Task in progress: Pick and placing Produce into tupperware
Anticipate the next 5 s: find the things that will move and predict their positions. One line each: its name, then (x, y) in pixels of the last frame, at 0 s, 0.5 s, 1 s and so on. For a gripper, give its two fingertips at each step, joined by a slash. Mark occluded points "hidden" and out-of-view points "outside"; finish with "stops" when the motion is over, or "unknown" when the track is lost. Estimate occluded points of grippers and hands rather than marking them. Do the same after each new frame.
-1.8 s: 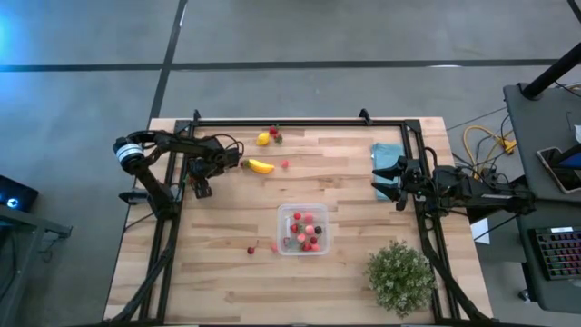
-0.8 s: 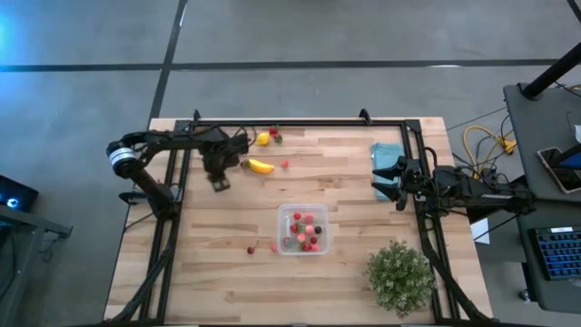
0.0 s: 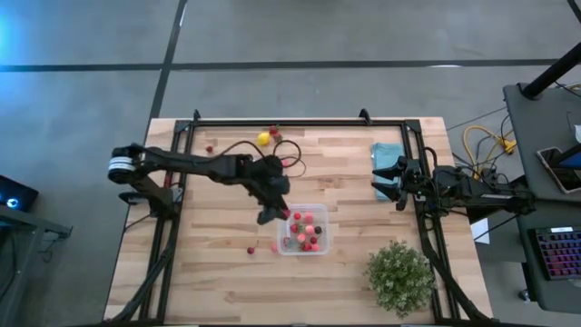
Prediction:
red strawberry: (286, 213) (293, 229) (295, 233) (297, 237) stops
robot's left gripper: (288, 209)/(287, 214) (293, 225)/(293, 234) (281, 227)/(280, 244) (257, 233)/(265, 249) (249, 247)/(260, 260) (241, 245)/(254, 257) (242, 243)/(256, 253) (244, 241)/(257, 251) (248, 245)/(259, 254) (250, 247)/(259, 255) (251, 249)/(257, 254)

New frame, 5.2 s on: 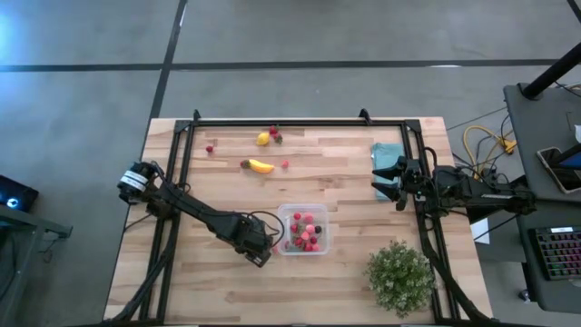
robot's left gripper: (251, 249)/(256, 254) (264, 230)/(267, 233) (298, 222)/(300, 228) (280, 227)/(285, 241) (271, 239)/(277, 254) (275, 246)/(281, 261) (276, 243)/(282, 257) (281, 242)/(286, 255) (281, 244)/(284, 253) (281, 248)/(282, 251) (277, 229)/(278, 232)

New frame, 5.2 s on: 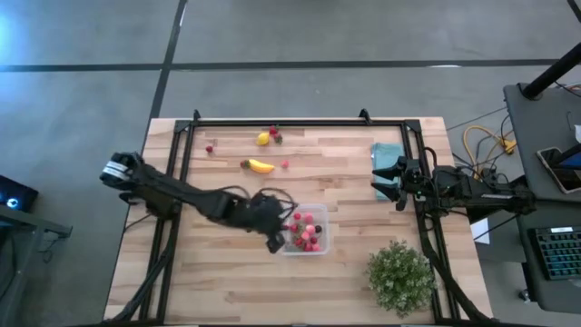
yellow banana: (261, 166) (261, 166) (261, 166) (261, 166) (261, 166) (261, 166) (260, 166) (265, 168) (287, 183) (299, 203) (312, 224)
robot's left gripper: (284, 222)/(286, 225) (280, 210)/(286, 220) (260, 175)/(263, 188) (259, 167)/(258, 179) (262, 158)/(261, 171) (259, 159)/(258, 170) (259, 162)/(258, 173) (262, 163)/(262, 171) (287, 187)/(287, 196) (306, 231)/(307, 240) (287, 192)/(294, 206)

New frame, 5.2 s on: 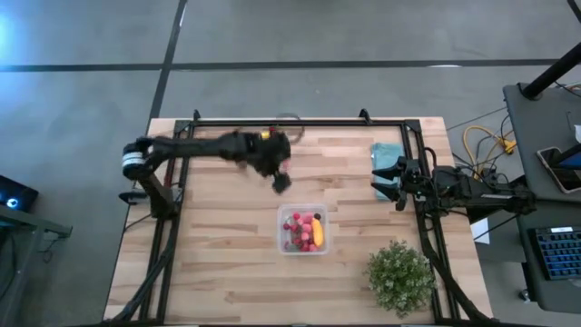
pink raspberry: (284, 163) hidden hidden hidden hidden hidden (299, 218) (298, 225) (298, 233) stops
robot's left gripper: (279, 169)/(287, 181) (277, 159)/(288, 164) (280, 160)/(291, 165) (284, 161)/(293, 164) (284, 165)/(292, 168) (283, 169)/(286, 171) (296, 197)/(297, 200) (295, 218)/(299, 229) (276, 134)/(288, 139) (264, 127)/(275, 133) (259, 130)/(268, 138)

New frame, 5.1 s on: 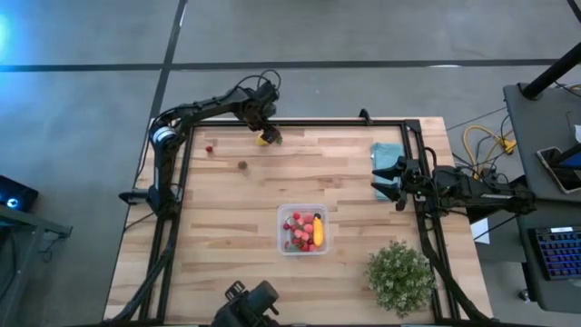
yellow lemon: (263, 139) (263, 139) (262, 139) hidden (300, 217) (298, 229) (290, 235) stops
robot's left gripper: (260, 128)/(269, 136) (260, 136)/(269, 144) (260, 137)/(266, 142) (268, 144)/(273, 151) (299, 209)/(300, 222) (295, 224)/(300, 236) (285, 156)/(296, 171) (263, 122)/(277, 127) (268, 127)/(282, 132) (269, 129)/(280, 133) (270, 128)/(277, 130)

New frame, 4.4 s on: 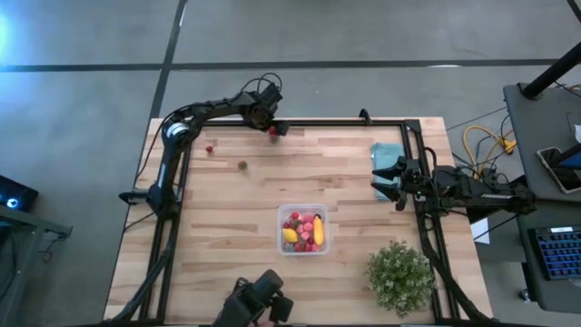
dark leafy strawberry: (274, 138) hidden hidden (301, 188) hidden hidden (300, 231) stops
robot's left gripper: (268, 130)/(280, 133) (270, 128)/(278, 130) (276, 130)/(281, 132) (297, 153)/(298, 158) (301, 217)/(302, 225) (297, 218)/(301, 230) (268, 146)/(280, 154) (262, 132)/(267, 144) (270, 131)/(271, 143) stops

